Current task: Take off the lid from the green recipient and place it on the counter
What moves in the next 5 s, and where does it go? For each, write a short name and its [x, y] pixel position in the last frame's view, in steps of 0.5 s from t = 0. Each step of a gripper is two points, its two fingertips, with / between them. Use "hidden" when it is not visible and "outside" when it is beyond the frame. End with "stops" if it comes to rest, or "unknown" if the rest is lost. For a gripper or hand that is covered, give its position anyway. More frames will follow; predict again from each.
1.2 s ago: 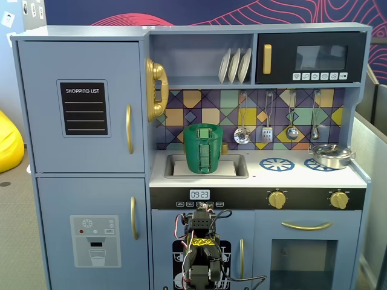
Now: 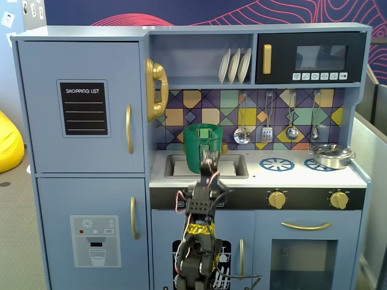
green plastic lid: [203, 130] [203, 130] [203, 130] [203, 130] [203, 130] [203, 130] [203, 125] [222, 132] [254, 149] [273, 161] [275, 166]
black robot gripper: [205, 176]/[211, 176] [199, 152]/[212, 152] [197, 141]/[212, 140] [197, 137]/[211, 137] [198, 134]/[211, 133] [198, 133]/[210, 131] [199, 128]/[209, 127] [215, 135]/[226, 134] [243, 150]/[253, 151] [260, 161]/[269, 163] [261, 166]/[270, 168]

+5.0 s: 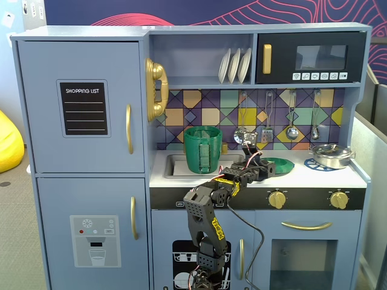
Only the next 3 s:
black robot gripper: [261, 166]/[270, 168] [256, 164]/[272, 167] [225, 159]/[240, 162] [203, 183]/[212, 184] [199, 204]/[206, 204] [200, 214]/[205, 214] [200, 214]/[205, 214]

